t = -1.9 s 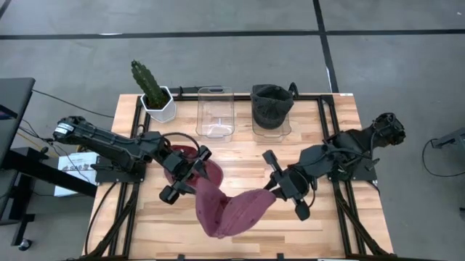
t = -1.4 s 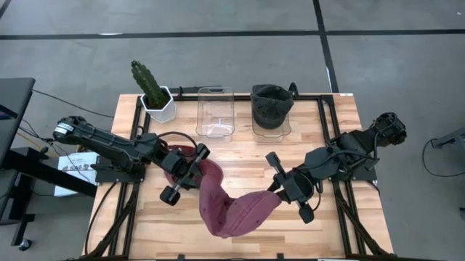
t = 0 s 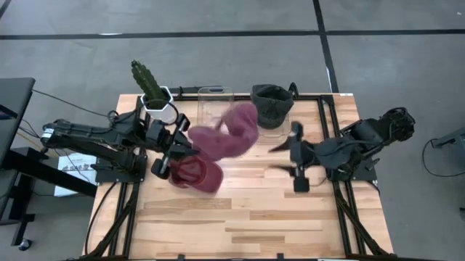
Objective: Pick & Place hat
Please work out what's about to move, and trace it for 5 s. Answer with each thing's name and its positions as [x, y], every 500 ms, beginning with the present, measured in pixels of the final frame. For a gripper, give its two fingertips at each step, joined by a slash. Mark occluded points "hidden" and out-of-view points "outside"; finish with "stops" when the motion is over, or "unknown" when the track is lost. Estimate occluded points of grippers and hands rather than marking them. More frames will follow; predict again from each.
maroon baseball cap: [226, 135] [236, 159] [241, 173] [241, 173] [239, 179] [237, 181] [237, 181] [237, 180] [233, 182] [229, 157] [225, 123]
robot's left gripper: [200, 149]/[200, 150] [204, 171]/[203, 171] [214, 178]/[214, 178] [213, 178]/[212, 178] [211, 184]/[211, 185] [211, 185]/[211, 186] [211, 185]/[211, 186] [211, 185]/[211, 185] [211, 184]/[211, 185] [217, 174]/[216, 179] [206, 164]/[205, 168]
robot's right gripper: [269, 167]/[269, 154] [282, 112]/[283, 110] [253, 112]/[253, 112] [250, 121]/[251, 121] [269, 132]/[269, 132] [265, 195]/[263, 184] [265, 198]/[262, 181] [264, 201]/[261, 187] [255, 190]/[255, 187] [245, 157]/[245, 157] [239, 113]/[239, 113]

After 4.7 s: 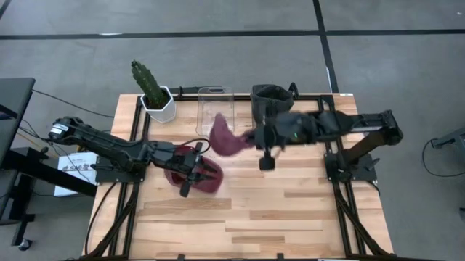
maroon baseball cap: [228, 138] [223, 113] [219, 95] [213, 93] [217, 95] stops
robot's left gripper: [217, 173]/[216, 178] [196, 155]/[195, 160] [195, 141]/[195, 145] [200, 133]/[201, 137] [205, 134]/[206, 138] [204, 129]/[206, 133] [204, 129]/[206, 133] [204, 129]/[206, 133] [205, 130]/[206, 134] [205, 140]/[206, 143] [205, 168]/[205, 172]
robot's right gripper: [240, 141]/[240, 141] [238, 97]/[238, 97] [224, 78]/[224, 78] [217, 86]/[217, 86] [224, 82]/[224, 82] [223, 85]/[223, 85] [219, 85]/[219, 85] [220, 86]/[220, 84] [222, 87]/[221, 77] [226, 102]/[223, 94] [231, 146]/[226, 141]

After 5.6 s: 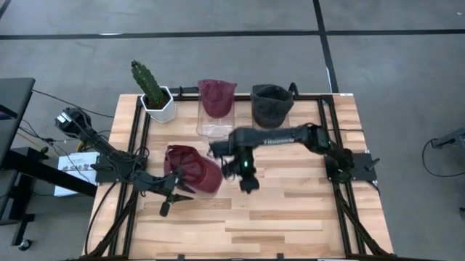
maroon baseball cap: [193, 170] [193, 170] [193, 170] [193, 170] [193, 170] [193, 170] [192, 169] [192, 168] [215, 165] [239, 163] [233, 178]
robot's left gripper: [195, 194]/[194, 199] [195, 195]/[194, 199] [195, 195]/[194, 199] [194, 198]/[192, 203] [185, 214]/[183, 218] [184, 216]/[181, 220] [185, 214]/[182, 219] [185, 214]/[183, 219] [185, 214]/[182, 219] [188, 210]/[185, 214] [189, 206]/[187, 211]
robot's right gripper: [249, 194]/[248, 190] [249, 208]/[247, 203] [243, 184]/[244, 178] [236, 190]/[235, 184] [215, 198]/[215, 193] [206, 199]/[206, 192] [207, 198]/[208, 186] [200, 193]/[201, 185] [218, 176]/[218, 176] [258, 175]/[258, 175] [237, 201]/[237, 201]

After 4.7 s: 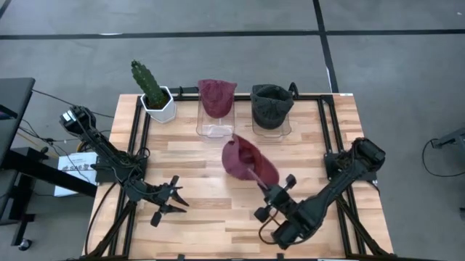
maroon baseball cap: [248, 162] [222, 189] [203, 203] [231, 165] [233, 194] [228, 240] [217, 165] [238, 157] [259, 172] [247, 190] [233, 204]
robot's left gripper: [189, 207]/[187, 212] [189, 206]/[187, 211] [189, 206]/[187, 210] [189, 206]/[188, 210] [190, 205]/[188, 210] [192, 202]/[190, 206] [192, 203]/[190, 207] [192, 203]/[190, 207] [192, 203]/[190, 207] [193, 197]/[192, 202] [201, 178]/[201, 184]
robot's right gripper: [259, 182]/[259, 182] [223, 215]/[223, 215] [217, 212]/[217, 212] [248, 180]/[248, 180] [268, 184]/[268, 184] [256, 233]/[256, 233] [242, 186]/[242, 186] [262, 171]/[262, 171] [305, 166]/[305, 166] [275, 205]/[274, 205] [260, 206]/[260, 206]

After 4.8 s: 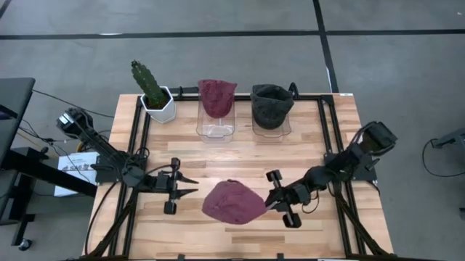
maroon baseball cap: [233, 203] [232, 205] [232, 207] [231, 200] [237, 192] [226, 215] [221, 204] [219, 195] [215, 189] [208, 189] [206, 184]
robot's left gripper: [199, 185]/[198, 190] [205, 168]/[206, 174] [228, 161]/[229, 166] [236, 163]/[237, 169] [251, 145]/[252, 151] [223, 112]/[226, 118] [223, 131]/[225, 136] [215, 161]/[216, 167] [210, 146]/[213, 151] [228, 142]/[230, 148] [220, 170]/[220, 178]
robot's right gripper: [263, 210]/[263, 209] [261, 210]/[261, 210] [262, 212]/[262, 212] [256, 205]/[256, 205] [255, 210]/[254, 209] [256, 214]/[256, 214] [254, 211]/[253, 211] [248, 200]/[248, 200] [246, 199]/[246, 198] [234, 198]/[234, 197] [232, 192]/[232, 192]

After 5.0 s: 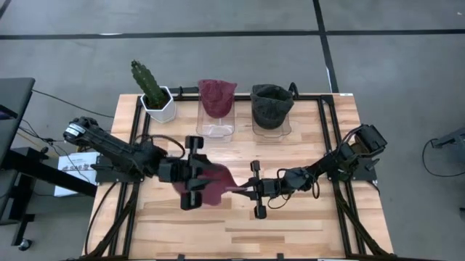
maroon baseball cap: [206, 184] [210, 183] [211, 175] [214, 178] [218, 180] [217, 177] [216, 177] [214, 177] [214, 176] [211, 178] [228, 232]
robot's left gripper: [220, 170]/[220, 178] [223, 157]/[224, 163] [206, 172]/[208, 178] [197, 146]/[200, 150] [219, 142]/[221, 147] [227, 174]/[226, 180] [212, 144]/[214, 149] [221, 140]/[223, 145] [233, 158]/[234, 164] [207, 125]/[210, 130] [196, 134]/[198, 140]
robot's right gripper: [232, 192]/[232, 192] [234, 193]/[234, 192] [235, 190]/[235, 190] [236, 193]/[236, 193] [235, 194]/[235, 194] [235, 187]/[235, 186] [235, 188]/[235, 188] [234, 188]/[234, 188] [234, 185]/[234, 184] [235, 189]/[235, 189] [258, 222]/[257, 221]

